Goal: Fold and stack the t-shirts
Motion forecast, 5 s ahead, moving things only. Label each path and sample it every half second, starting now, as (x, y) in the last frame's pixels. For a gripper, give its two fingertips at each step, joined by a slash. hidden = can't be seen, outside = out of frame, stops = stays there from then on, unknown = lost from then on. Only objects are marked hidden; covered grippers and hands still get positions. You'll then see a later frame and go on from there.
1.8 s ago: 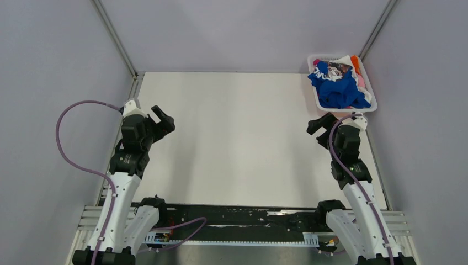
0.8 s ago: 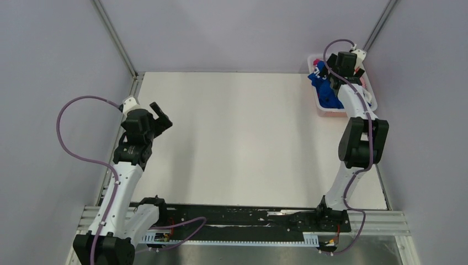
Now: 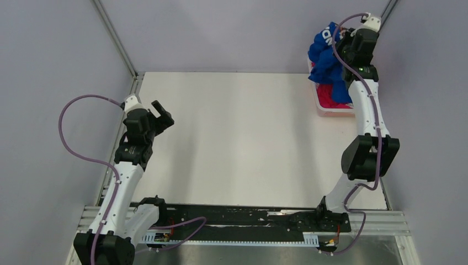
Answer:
blue panda-print t-shirt: (333, 62) (265, 46) (252, 112) (246, 140) (246, 140) (245, 140) (241, 139) (240, 135) (236, 106) (246, 113) (243, 138)
robot's left gripper: (150, 124)/(168, 113) (149, 124)/(167, 113) (155, 129)/(172, 118) (182, 150)/(200, 143) (195, 151)/(212, 148) (208, 145)/(208, 145) (202, 142)/(202, 142) (197, 139)/(197, 139) (171, 89)/(171, 89) (131, 83)/(131, 83) (159, 88)/(159, 88)
robot's right gripper: (338, 44)/(339, 45) (272, 30)/(272, 30) (279, 117)/(299, 117) (288, 123)/(308, 129) (285, 127)/(304, 134) (277, 115)/(294, 120) (269, 118)/(280, 120) (276, 118)/(277, 118) (304, 63)/(305, 63) (353, 49)/(355, 49) (320, 65)/(321, 65)

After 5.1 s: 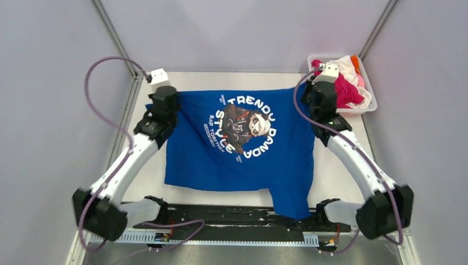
blue panda-print t-shirt: (240, 145) (241, 146) (241, 146) (241, 145) (241, 144) (244, 138) stops
robot's left gripper: (167, 98)/(167, 98) (165, 109)/(184, 102) (186, 136)/(204, 130) (194, 118)/(211, 112) (204, 114)/(220, 107) (213, 102)/(228, 95) (210, 97)/(225, 91) (181, 122)/(200, 115) (160, 173)/(177, 160) (164, 171)/(174, 161) (168, 163)/(168, 163)
robot's right gripper: (308, 86)/(309, 86) (288, 94)/(308, 101) (266, 119)/(284, 124) (251, 101)/(267, 105) (266, 104)/(282, 112) (279, 100)/(294, 111) (276, 98)/(292, 107) (285, 109)/(304, 118) (287, 123)/(306, 132) stops

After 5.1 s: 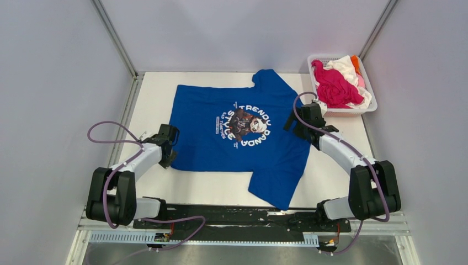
blue panda-print t-shirt: (244, 135) (244, 136) (244, 137) (244, 138) (244, 140) (243, 136) (241, 128) (241, 125) stops
robot's left gripper: (168, 163)/(168, 163) (168, 168)/(168, 168) (169, 169)/(169, 169) (168, 168)/(168, 168) (163, 172)/(163, 172) (168, 162)/(168, 162) (167, 145)/(167, 145) (167, 136)/(167, 136) (171, 136)/(171, 136) (163, 138)/(174, 122) (174, 137)/(187, 123)
robot's right gripper: (286, 126)/(305, 135) (274, 151)/(293, 157) (268, 195)/(282, 196) (277, 201)/(280, 201) (277, 207)/(278, 207) (275, 181)/(276, 181) (278, 152)/(279, 152) (280, 131)/(280, 131) (278, 122)/(279, 121) (274, 108)/(293, 103) (267, 129)/(285, 130)

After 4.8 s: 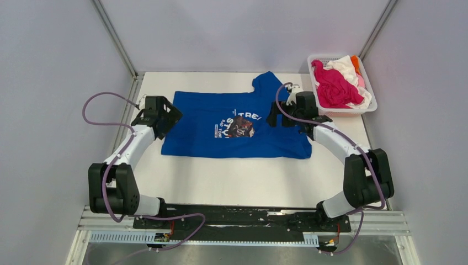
blue panda-print t-shirt: (241, 123) (241, 123) (242, 138) (245, 149) (246, 154) stops
robot's left gripper: (167, 131)/(180, 116) (178, 140)/(191, 127) (174, 156)/(188, 142) (174, 173)/(189, 159) (169, 139)/(185, 126) (174, 111)/(190, 104) (176, 115)/(190, 110) (179, 118)/(187, 116) (184, 118)/(184, 118) stops
robot's right gripper: (267, 120)/(286, 119) (269, 133)/(287, 139) (273, 149)/(291, 158) (279, 165)/(297, 176) (278, 134)/(297, 141) (278, 130)/(298, 136) (279, 131)/(299, 137) (280, 133)/(300, 138) (282, 132)/(302, 137) (275, 96)/(292, 101) (271, 94)/(284, 96)

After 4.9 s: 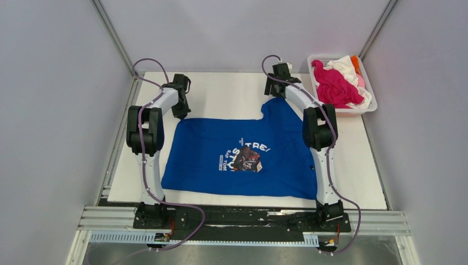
blue panda-print t-shirt: (246, 154) (246, 154) (246, 155) (245, 157) (244, 165) (244, 168) stops
robot's left gripper: (183, 118)/(183, 118) (183, 119)/(183, 119) (182, 121)/(182, 121) (182, 128)/(182, 128) (175, 139)/(175, 139) (173, 148)/(173, 148) (162, 162)/(176, 155) (167, 150)/(186, 140) (167, 166)/(184, 156) (171, 171)/(184, 162) (175, 168)/(180, 165)
robot's right gripper: (271, 93)/(284, 95) (279, 99)/(281, 99) (278, 103)/(278, 103) (283, 110)/(283, 110) (292, 129)/(293, 130) (294, 154)/(295, 154) (288, 176)/(294, 177) (279, 164)/(301, 171) (280, 161)/(301, 169) stops

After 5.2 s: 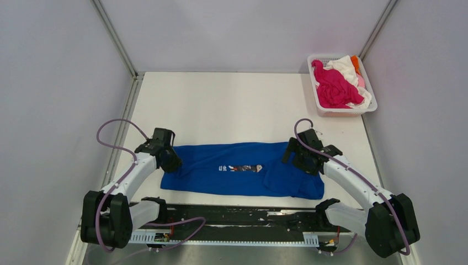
blue panda-print t-shirt: (244, 170) (243, 169) (242, 169) (242, 168) (240, 168) (240, 166) (238, 157) (238, 139) stops
robot's left gripper: (176, 169)/(180, 166) (178, 170)/(178, 170) (174, 157)/(174, 157) (169, 150)/(169, 150) (155, 148)/(172, 136) (190, 151)/(208, 145) (194, 153)/(211, 147) (212, 162)/(227, 155) (222, 167)/(238, 163) (196, 172)/(215, 169) (194, 187)/(208, 185)
robot's right gripper: (283, 161)/(304, 170) (284, 161)/(305, 170) (285, 161)/(306, 169) (286, 161)/(307, 170) (285, 160)/(305, 169) (279, 164)/(298, 174) (275, 138)/(291, 150) (255, 90)/(269, 97) (239, 85)/(252, 87) (252, 113)/(269, 115) (246, 180)/(261, 178)

